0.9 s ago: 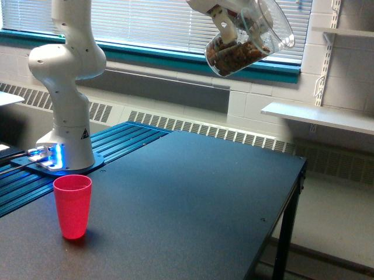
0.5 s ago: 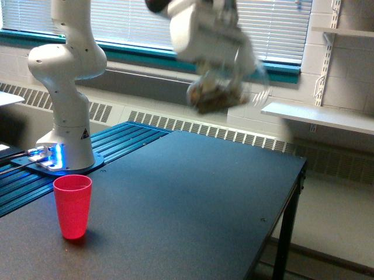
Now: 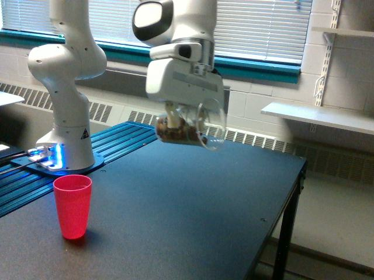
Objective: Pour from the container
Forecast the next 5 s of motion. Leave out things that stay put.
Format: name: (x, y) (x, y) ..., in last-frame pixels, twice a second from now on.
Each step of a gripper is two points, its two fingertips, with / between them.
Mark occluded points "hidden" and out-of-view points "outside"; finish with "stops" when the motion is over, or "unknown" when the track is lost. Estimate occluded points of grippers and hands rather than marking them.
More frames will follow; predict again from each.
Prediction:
clear plastic container: (191, 124) (166, 116) (149, 124) (134, 119) (116, 123) (97, 128) (89, 135) (80, 141) (71, 145) (69, 149) (69, 151)
brown almonds: (179, 132) (156, 123) (141, 128) (127, 122) (113, 126) (93, 130) (85, 135) (77, 140) (70, 143) (68, 147) (68, 151)
gripper: (186, 126)/(188, 127) (161, 117)/(163, 118) (146, 125)/(148, 126) (131, 116)/(134, 117) (114, 123)/(117, 123) (94, 126)/(97, 127) (83, 130)/(86, 131) (78, 136)/(81, 137) (70, 138)/(74, 139) (67, 141)/(71, 142) (67, 144)/(71, 145)

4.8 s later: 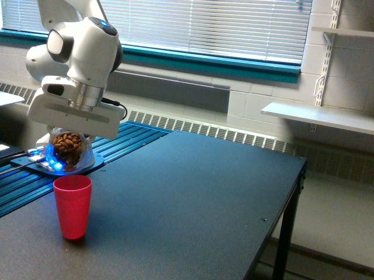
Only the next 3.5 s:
brown almonds: (68, 150) (69, 154) (71, 158) (72, 168) (73, 188) (73, 204) hidden hidden

